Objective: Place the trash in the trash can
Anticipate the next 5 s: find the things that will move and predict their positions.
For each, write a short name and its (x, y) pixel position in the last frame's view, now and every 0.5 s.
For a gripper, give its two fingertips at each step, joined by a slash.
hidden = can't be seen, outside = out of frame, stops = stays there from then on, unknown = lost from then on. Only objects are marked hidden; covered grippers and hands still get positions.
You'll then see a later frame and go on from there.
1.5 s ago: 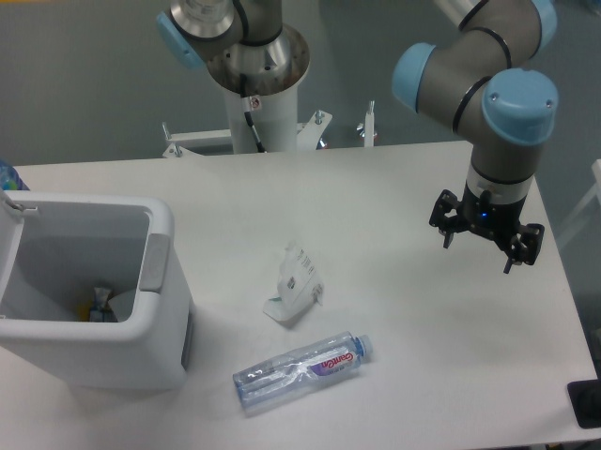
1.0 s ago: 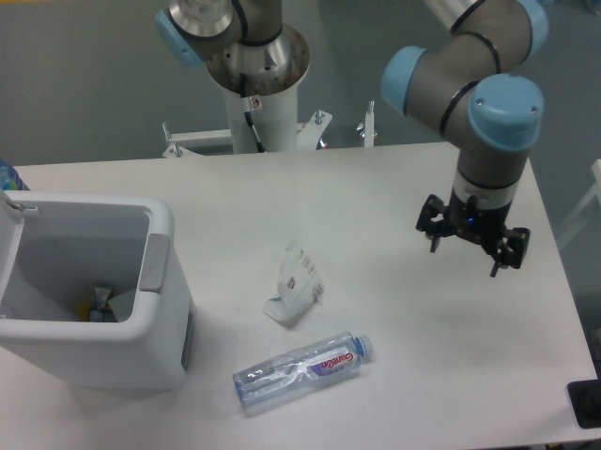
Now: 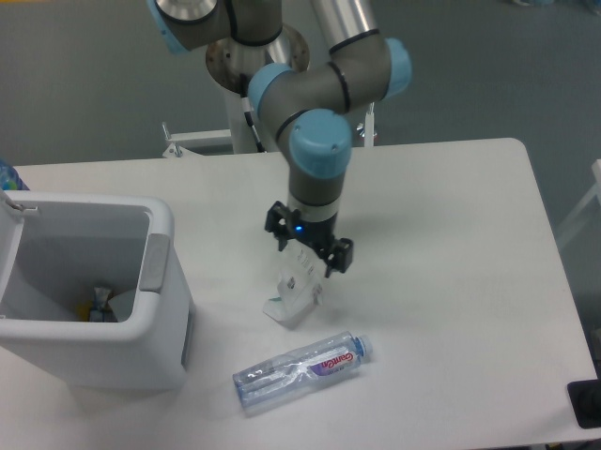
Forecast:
crumpled white wrapper: (296, 286) (296, 301) (297, 315) (298, 330) (223, 305) (149, 281) (75, 256) (92, 269) (110, 282) (119, 290) (119, 290)
gripper: (326, 269)/(283, 245) (300, 275)/(272, 256) (304, 275)/(304, 275) (317, 302)/(317, 302) (314, 319)/(314, 319) (208, 259)/(208, 259) (114, 227)/(98, 219) (139, 237)/(69, 200) (307, 324)/(234, 296) (378, 385)/(315, 361) (340, 403)/(289, 373)

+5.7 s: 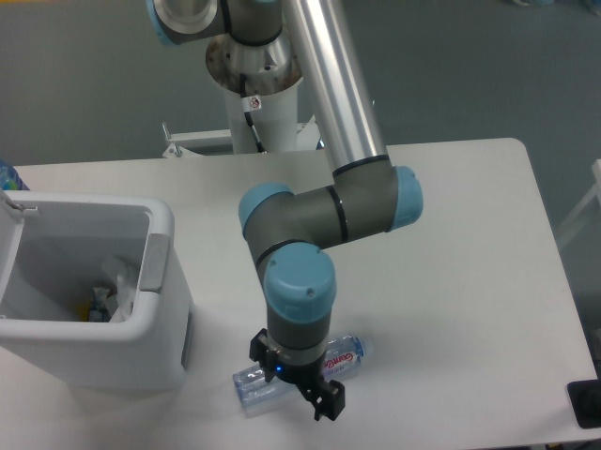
clear plastic bottle: (301, 371) (301, 371) (301, 371) (302, 362) (314, 356) (335, 365) (328, 359) (264, 317) (135, 256) (41, 238) (71, 272)
gripper: (320, 412)/(274, 378) (288, 409)/(247, 373) (266, 400)/(229, 363) (259, 399)/(231, 372) (259, 396)/(240, 377) (310, 409)/(291, 395) (311, 403)/(286, 388) (285, 339)/(255, 315) (78, 245)/(51, 208) outside (30, 285)/outside

